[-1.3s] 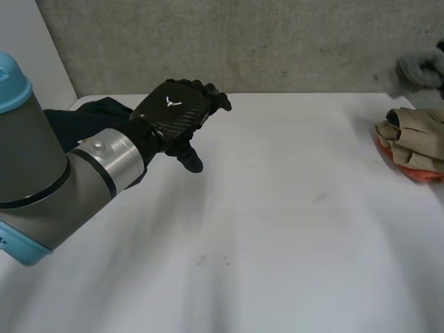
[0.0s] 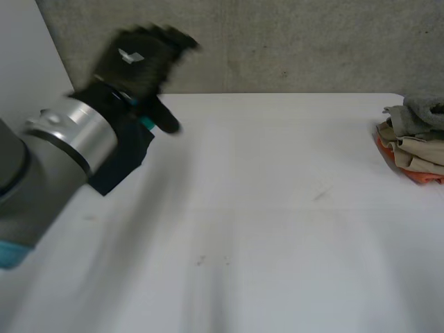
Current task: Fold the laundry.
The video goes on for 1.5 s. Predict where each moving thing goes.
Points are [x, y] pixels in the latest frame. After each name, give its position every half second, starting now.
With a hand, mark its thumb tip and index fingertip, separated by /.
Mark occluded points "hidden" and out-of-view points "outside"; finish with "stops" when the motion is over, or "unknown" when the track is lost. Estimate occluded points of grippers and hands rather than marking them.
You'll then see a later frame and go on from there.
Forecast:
left black-gloved robot hand: [175, 129]/[197, 46] [61, 125]/[60, 75] [76, 136]/[83, 101] [76, 122]/[85, 80]
right black-gloved robot hand: outside [314, 164]/[295, 88] [307, 248]/[276, 189] [305, 251]/[275, 193]

